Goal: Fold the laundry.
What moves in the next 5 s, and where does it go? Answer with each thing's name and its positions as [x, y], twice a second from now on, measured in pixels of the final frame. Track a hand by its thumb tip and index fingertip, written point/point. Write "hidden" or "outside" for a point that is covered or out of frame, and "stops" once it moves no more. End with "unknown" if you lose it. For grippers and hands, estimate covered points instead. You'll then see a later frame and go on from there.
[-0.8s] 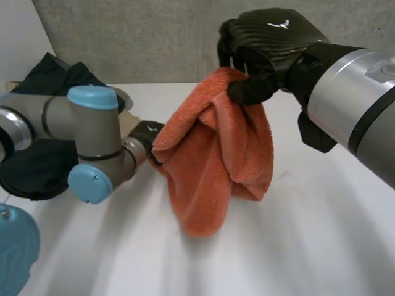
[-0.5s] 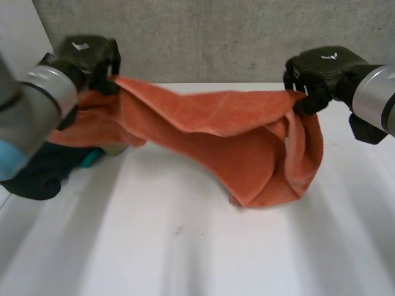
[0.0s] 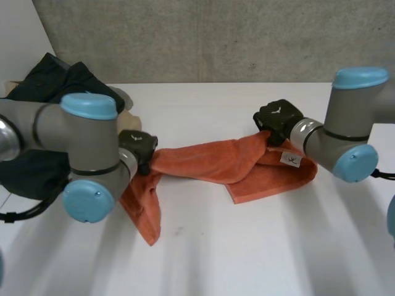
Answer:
orange towel: [213, 171] [210, 173] [207, 168] [196, 123] [187, 143] [178, 163] [193, 174] [196, 176] [200, 118] [207, 46] [217, 130]
left robot hand: [147, 171]/[154, 159] [117, 168]/[130, 126] [140, 164]/[145, 149] [110, 36]/[116, 21] [103, 71]/[109, 56] [95, 105]/[102, 92] [116, 128]/[123, 115] [122, 130]/[128, 117] [100, 71]/[106, 64] [73, 0]/[79, 0] [106, 125]/[111, 111]
right robot hand: [272, 143]/[260, 130] [302, 165]/[288, 135] [278, 156]/[272, 140] [305, 33]/[301, 18] [298, 88]/[289, 73] [290, 142]/[278, 127] [288, 144]/[267, 111] [310, 189]/[292, 149] [323, 125]/[312, 95] [331, 25]/[327, 6] [319, 148]/[305, 120]

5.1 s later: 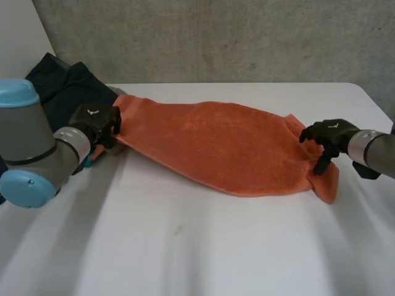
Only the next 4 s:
orange towel: [219, 146] [219, 142] [219, 136] [216, 137] [221, 178] [217, 65] [227, 111] [237, 167] [241, 163]
left robot hand: [111, 146]/[117, 132] [106, 125]/[113, 112] [105, 122]/[110, 110] [104, 132]/[110, 120] [105, 185]/[119, 172] [92, 39]/[99, 37] [100, 135]/[113, 125] [120, 199]/[136, 182] [136, 142]/[148, 128]
right robot hand: [317, 172]/[301, 141] [334, 209]/[308, 175] [335, 185]/[318, 163] [330, 173]/[318, 158] [355, 196]/[339, 181] [381, 54]/[375, 37] [385, 113]/[374, 96] [375, 175]/[361, 156] [361, 158]/[351, 137]

